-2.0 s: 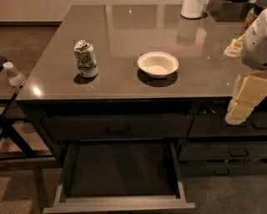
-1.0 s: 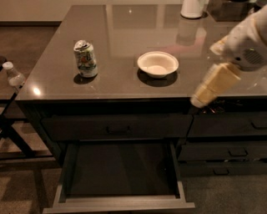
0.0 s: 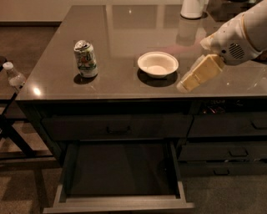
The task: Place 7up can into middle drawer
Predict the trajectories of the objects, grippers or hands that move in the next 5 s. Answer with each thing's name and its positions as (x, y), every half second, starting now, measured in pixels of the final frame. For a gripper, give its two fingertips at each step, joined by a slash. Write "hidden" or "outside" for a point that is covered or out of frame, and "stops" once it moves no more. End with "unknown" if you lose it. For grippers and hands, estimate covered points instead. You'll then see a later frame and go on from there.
robot gripper with yellow fingers: (180, 88)/(202, 43) (159, 85)/(178, 42) (137, 81)/(154, 42) (134, 80)/(150, 42) (125, 79)/(141, 42) (116, 75)/(131, 40) (111, 76)/(126, 43) (103, 74)/(116, 45) (98, 71)/(111, 39) (93, 69)/(105, 36) (91, 68)/(104, 36)

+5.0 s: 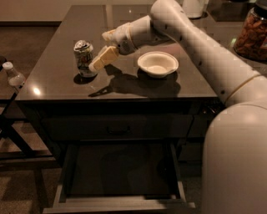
green and silver 7up can: (86, 59) (86, 59) (86, 59) (86, 59) (85, 57) (85, 57) (81, 52) (80, 55) (81, 53) (85, 66) (93, 84)
robot gripper with yellow fingers: (91, 68)/(104, 36) (86, 66)/(98, 38) (83, 67)/(95, 38) (80, 66)/(90, 39) (78, 60)/(85, 44) (78, 59)/(85, 44) (74, 55)/(80, 39) (73, 59)/(80, 41) (73, 57)/(81, 38) (76, 70)/(85, 51) (82, 88)/(92, 69)

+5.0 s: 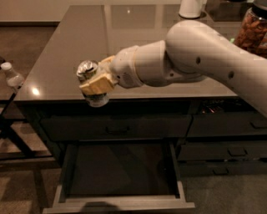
green and silver 7up can: (93, 84) (98, 104) (104, 125) (109, 141) (111, 146) (118, 158) (123, 169) (123, 169) stops
robot gripper with yellow fingers: (82, 88)/(92, 69) (87, 108)/(97, 90) (92, 128)/(103, 110) (96, 143)/(107, 125) (98, 148)/(110, 130) (105, 160)/(117, 144) (111, 170)/(121, 155) (112, 170)/(122, 156) (113, 170)/(125, 157) (115, 170)/(127, 158) (115, 170)/(128, 159)

